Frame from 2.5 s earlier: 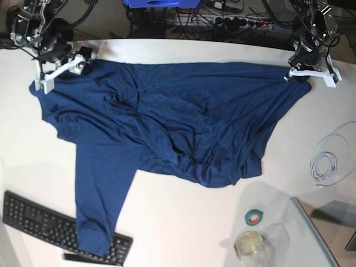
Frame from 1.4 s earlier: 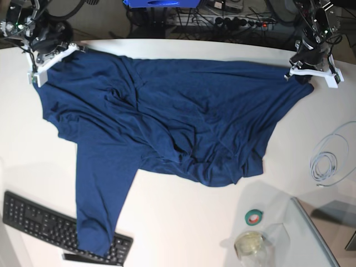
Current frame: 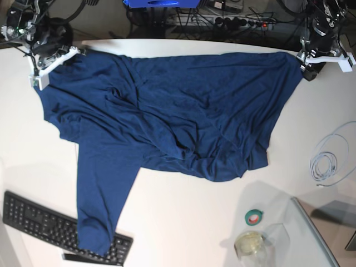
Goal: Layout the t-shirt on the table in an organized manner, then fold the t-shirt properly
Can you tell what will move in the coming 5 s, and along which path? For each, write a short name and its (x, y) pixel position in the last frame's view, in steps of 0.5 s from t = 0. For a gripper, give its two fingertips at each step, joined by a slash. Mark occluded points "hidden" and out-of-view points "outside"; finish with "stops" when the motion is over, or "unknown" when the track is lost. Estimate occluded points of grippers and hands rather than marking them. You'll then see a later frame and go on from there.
blue t-shirt: (160, 118) (160, 118) (160, 118) (160, 119) (157, 130) (145, 171) (139, 214) (116, 247) (137, 211) (142, 160) (142, 149)
robot's left gripper: (317, 66)/(308, 77) (312, 59)/(303, 71) (301, 63)/(290, 76) (296, 73)/(291, 81) (313, 116)/(313, 116) (300, 199)/(300, 199) outside outside (274, 199)/(274, 200) (279, 125)/(279, 126) (283, 101)/(282, 101)
robot's right gripper: (68, 65)/(68, 65) (69, 65)/(68, 65) (69, 65)/(68, 65) (68, 67)/(68, 67) (52, 99)/(52, 99) (19, 186)/(19, 186) (3, 259)/(3, 259) outside outside (23, 108)/(23, 107) (28, 85)/(27, 85)

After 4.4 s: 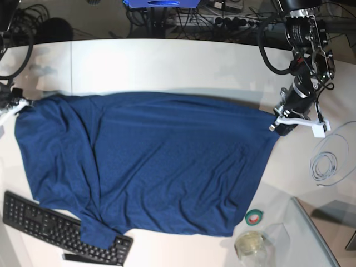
blue t-shirt: (142, 162) (142, 151) (143, 147) (152, 142) (163, 138) (161, 137) (159, 135) stops
robot's left gripper: (280, 132)/(280, 133) (283, 103)/(283, 104) (283, 96)/(282, 96) (302, 94)/(301, 95) (301, 88)/(301, 89) (302, 87)/(301, 87) (301, 86)/(300, 87) (315, 68)/(308, 77) (303, 68)/(295, 76) (274, 105)/(274, 105) (275, 105)/(275, 105)
robot's right gripper: (22, 114)/(21, 114) (27, 87)/(27, 86) (32, 80)/(32, 79) (5, 122)/outside (41, 131)/(28, 128) (37, 119)/(24, 117) (49, 121)/(33, 122) (64, 99)/(48, 100) (65, 91)/(49, 92) (65, 90)/(49, 91) (61, 86)/(46, 87)

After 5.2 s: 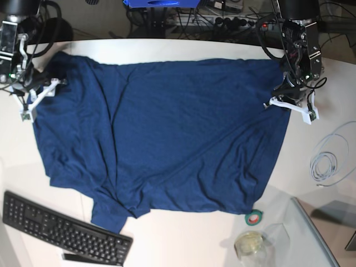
robot's left gripper: (282, 108)/(282, 108) (284, 115)/(284, 115) (286, 129)/(286, 129) (268, 143)/(251, 150) (260, 143)/(252, 146) (262, 151)/(261, 151) (268, 143)/(268, 143) (308, 146)/(288, 159) (303, 80)/(284, 90) (284, 63)/(267, 73) (276, 76)/(267, 82)
robot's right gripper: (54, 95)/(39, 94) (42, 100)/(28, 99) (42, 106)/(26, 106) (42, 105)/(27, 105) (46, 105)/(31, 104) (49, 97)/(35, 96) (49, 101)/(35, 100) (42, 114)/(26, 114) (35, 95)/(13, 88) (43, 93)/(22, 86) (44, 95)/(24, 87)

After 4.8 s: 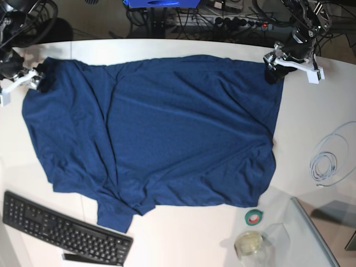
blue t-shirt: (151, 133) (150, 140) (149, 147) (145, 186) (141, 223) (139, 224) (137, 225) (133, 229) (126, 238) (125, 235) (148, 185)
robot's left gripper: (284, 66)/(267, 76) (265, 77)/(265, 77) (287, 106)/(287, 106) (305, 193)/(304, 194) outside outside outside outside outside outside (297, 170)/(297, 170)
robot's right gripper: (43, 93)/(22, 86) (44, 97)/(28, 89) (23, 101)/(22, 101) outside outside outside outside outside outside outside (2, 157)/(1, 157)

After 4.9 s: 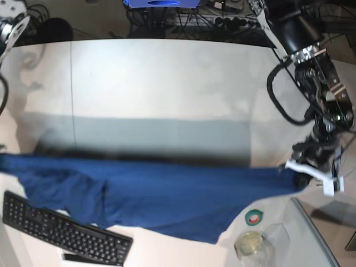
blue t-shirt: (147, 195) (150, 147) (152, 140) (153, 133) (155, 128) (160, 124) stops
robot's left gripper: (298, 191)/(297, 191) (284, 109)/(283, 109) (286, 94)/(286, 95) (286, 76)/(286, 76) (282, 67)/(281, 67) (303, 58)/(290, 64) (325, 55)/(306, 66) (301, 51)/(281, 57) (297, 61)/(280, 68) (289, 67)/(280, 70) (285, 65)/(284, 66)
robot's right gripper: outside (27, 106)/(27, 106) (28, 96)/(28, 96) (31, 88)/(30, 88) (24, 82)/(14, 77) (7, 88)/outside (30, 94)/(15, 93) (32, 88)/(18, 86) (31, 88)/(17, 86) (37, 76)/(24, 73) (42, 91)/(28, 90)

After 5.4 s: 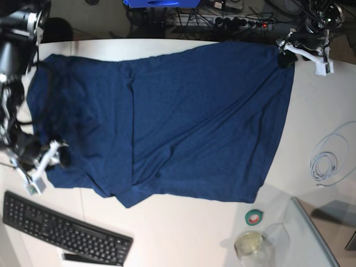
robot's left gripper: (302, 59)/(283, 65) (334, 51)/(315, 61) (336, 48)/(317, 59) (336, 48)/(316, 59) (336, 48)/(316, 59) (336, 49)/(317, 59) (340, 52)/(321, 62) (340, 49)/(320, 60) (340, 49)/(320, 60) (342, 50)/(322, 60) (343, 53)/(324, 63)
robot's right gripper: (66, 163)/(51, 166) (100, 187)/(86, 190) (97, 187)/(82, 188) (93, 177)/(82, 177) (87, 183)/(86, 183) (87, 189)/(86, 189) (89, 200)/(88, 201) (114, 174)/(95, 177) (116, 172)/(106, 172) (113, 175)/(112, 175) (118, 195)/(117, 195)

